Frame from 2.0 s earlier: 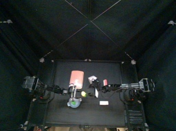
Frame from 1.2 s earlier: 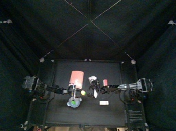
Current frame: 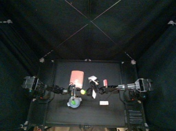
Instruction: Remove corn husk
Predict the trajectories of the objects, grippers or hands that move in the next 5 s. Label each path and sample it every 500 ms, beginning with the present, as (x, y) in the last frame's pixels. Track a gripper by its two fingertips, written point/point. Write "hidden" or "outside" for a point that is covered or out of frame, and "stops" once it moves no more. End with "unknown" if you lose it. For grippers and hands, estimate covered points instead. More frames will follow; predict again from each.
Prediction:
robot's right gripper: (85, 95)/(86, 91) (85, 94)/(86, 90) (86, 91)/(87, 91) (87, 93)/(87, 91) (86, 93)/(87, 91) (85, 93)/(86, 91) (84, 93)/(85, 91) (85, 93)/(86, 91) (87, 94)/(88, 91) (88, 98)/(87, 92) (86, 96)/(85, 90)

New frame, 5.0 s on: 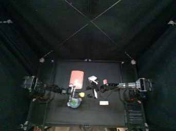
yellow toy corn cob: (82, 95) (82, 95) (81, 96) (81, 97) (80, 98) (80, 98) (80, 98) (80, 97) (80, 97) stops
green toy corn husk: (82, 94) (83, 94) (82, 96) (82, 97) (82, 98) (82, 98) (82, 98) (82, 97) (82, 96) (83, 95) (83, 95)
robot's left gripper: (82, 93)/(81, 98) (83, 93)/(82, 98) (83, 92)/(82, 97) (83, 92)/(81, 97) (82, 96)/(80, 101) stops
robot's right gripper: (86, 96)/(85, 90) (86, 97)/(85, 91) (85, 95)/(85, 92) (85, 94)/(85, 92) (87, 100)/(85, 94) (84, 100)/(82, 94) (84, 100)/(83, 95) (84, 99)/(82, 95) (84, 98)/(83, 94) (84, 96)/(83, 93) (85, 96)/(84, 92)

